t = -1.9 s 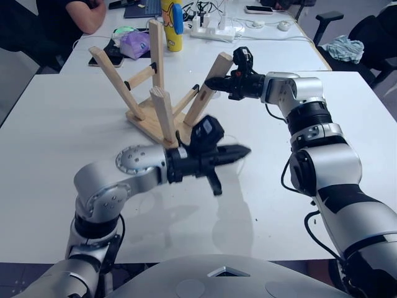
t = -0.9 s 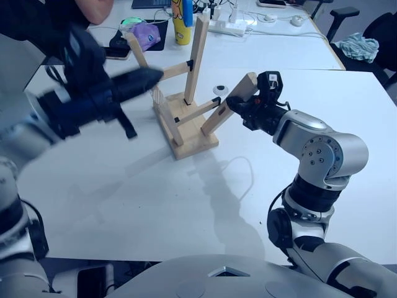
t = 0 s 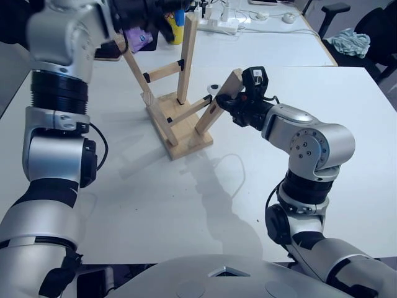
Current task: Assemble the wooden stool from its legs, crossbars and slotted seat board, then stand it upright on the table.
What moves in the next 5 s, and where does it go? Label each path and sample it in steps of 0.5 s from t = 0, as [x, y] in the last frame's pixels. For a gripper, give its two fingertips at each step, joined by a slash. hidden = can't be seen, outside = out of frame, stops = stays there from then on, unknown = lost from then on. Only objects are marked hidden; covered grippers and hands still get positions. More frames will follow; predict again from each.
wooden stool: [178, 96] [179, 96] [181, 99] [182, 101] [180, 101] [178, 101] [177, 101] [173, 99] [169, 97] [166, 95] [166, 95]
left gripper: [187, 1]/[190, 4] [171, 79]/[173, 82] [153, 102]/[162, 110] [141, 117]/[156, 130] [149, 102]/[169, 123] [156, 91]/[178, 115] [161, 95]/[174, 110] [158, 95]/[170, 108] [156, 93]/[168, 106] stops
right gripper: [216, 98]/[221, 94] [216, 98]/[221, 94] [218, 100]/[223, 96] [219, 101]/[223, 97] [216, 101]/[220, 97] [213, 101]/[218, 97] [212, 100]/[217, 96] [209, 93]/[214, 90] [204, 88]/[208, 85] [199, 83]/[203, 80] [199, 85]/[203, 81]

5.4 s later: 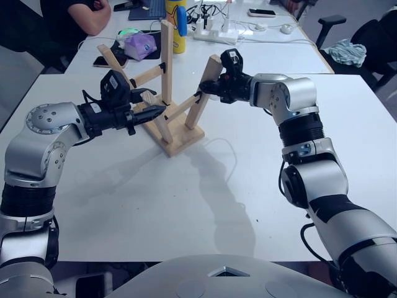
wooden stool: [166, 96] [167, 94] [169, 93] [170, 93] [189, 101] [204, 107] [210, 109] [209, 109] [204, 109] stops
left gripper: [157, 93]/[167, 107] [156, 92]/[165, 107] [155, 90]/[165, 106] [154, 92]/[163, 107] [168, 100]/[174, 117] [160, 104]/[170, 125] [132, 103]/[150, 128] [124, 132]/[152, 140] [131, 135]/[160, 139] [120, 121]/[144, 123] [104, 104]/[122, 104]
right gripper: [199, 86]/[203, 83] [201, 89]/[204, 86] [204, 106]/[206, 104] [216, 122]/[219, 119] [222, 136]/[225, 133] [224, 147]/[225, 145] [228, 155]/[230, 153] [245, 162]/[246, 160] [231, 164]/[232, 162] [249, 139]/[251, 138] [277, 108]/[279, 106]

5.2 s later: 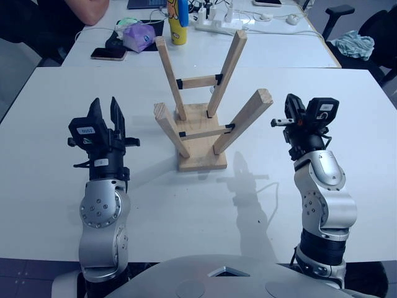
wooden stool: [203, 109] [203, 109] [204, 109] [204, 109] [203, 110] [203, 110] [203, 109] [202, 105] stops
left gripper: [98, 97]/[114, 96] [100, 97]/[102, 97] [124, 95]/[127, 95] [105, 98]/[108, 98] [125, 135]/[128, 136] [147, 163]/[149, 164] [174, 155]/[176, 156] [188, 157]/[190, 159] [191, 154]/[193, 155] stops
right gripper: [288, 95]/[291, 94] [292, 89]/[295, 88] [281, 86]/[284, 84] [293, 90]/[296, 89] [264, 128]/[266, 126] [233, 162]/[234, 160] [201, 175]/[202, 173] [198, 165]/[200, 163] [232, 141]/[233, 139] [266, 68]/[269, 66] [295, 1]/[298, 0]

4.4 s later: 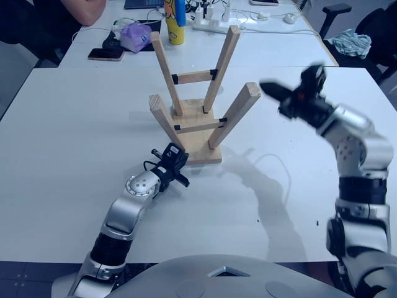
wooden stool: [197, 103] [200, 104] [198, 102] [196, 101] [196, 101] [196, 101] [208, 110] [229, 123] [231, 123] [227, 122] [214, 121]
left gripper: [187, 153]/[189, 154] [189, 152]/[191, 153] [193, 155]/[195, 156] [197, 158]/[198, 160] [198, 160]/[200, 161] [197, 166]/[199, 168] [186, 160]/[187, 162] [177, 158]/[179, 160] [178, 161]/[180, 163] [175, 160]/[177, 161] [166, 157]/[169, 158]
right gripper: [259, 84]/[261, 82] [298, 1]/[301, 0] [284, 1]/[287, 0] [270, 1]/[273, 0] [214, 67]/[216, 64] [226, 110]/[227, 108] [211, 140]/[212, 138] [202, 170]/[203, 168] [225, 170]/[227, 168] [251, 161]/[253, 159] [256, 155]/[258, 153]

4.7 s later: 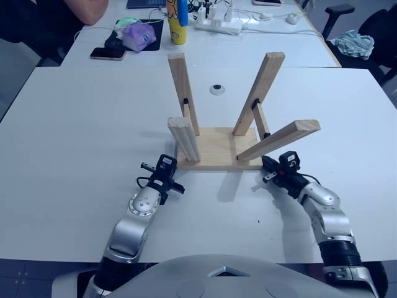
wooden stool: [225, 122] [207, 120] [192, 119] [193, 119] [203, 120] [207, 120] [207, 120] [207, 115] [208, 110] [207, 106] [205, 111]
left gripper: [174, 160]/[176, 161] [161, 155]/[164, 156] [147, 150]/[150, 150] [136, 142]/[138, 142] [155, 152]/[158, 153] [151, 158]/[154, 159] [156, 159]/[159, 160] [157, 153]/[159, 155] [155, 146]/[158, 148] stops
right gripper: [261, 157]/[263, 156] [252, 153]/[254, 152] [244, 150]/[247, 148] [241, 150]/[244, 149] [242, 148]/[244, 147] [254, 150]/[257, 148] [247, 156]/[249, 155] [248, 151]/[250, 150] [251, 143]/[254, 141] [254, 137]/[256, 136] [250, 141]/[253, 140]

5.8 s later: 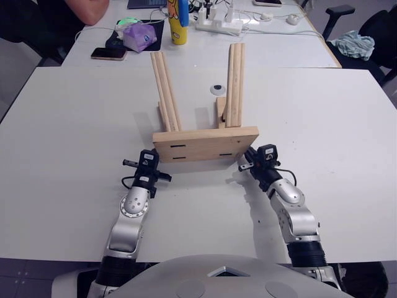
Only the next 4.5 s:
wooden stool: [202, 118] [202, 117] [202, 110] [201, 92] [198, 76] [200, 65] [216, 87] [233, 109] [248, 124] [256, 125]
left gripper: [153, 149]/[156, 150] [156, 151]/[158, 152] [155, 142]/[157, 143] [147, 118]/[150, 119] [140, 93]/[143, 94] [141, 76]/[143, 76] [152, 109]/[155, 109] [164, 142]/[167, 143] [170, 155]/[172, 156] [168, 145]/[171, 146]
right gripper: [244, 148]/[247, 146] [244, 149]/[247, 147] [246, 139]/[249, 137] [250, 115]/[253, 113] [252, 86]/[255, 84] [251, 62]/[254, 60] [274, 80]/[277, 78] [297, 97]/[299, 96] [314, 123]/[316, 122] [319, 146]/[321, 145]

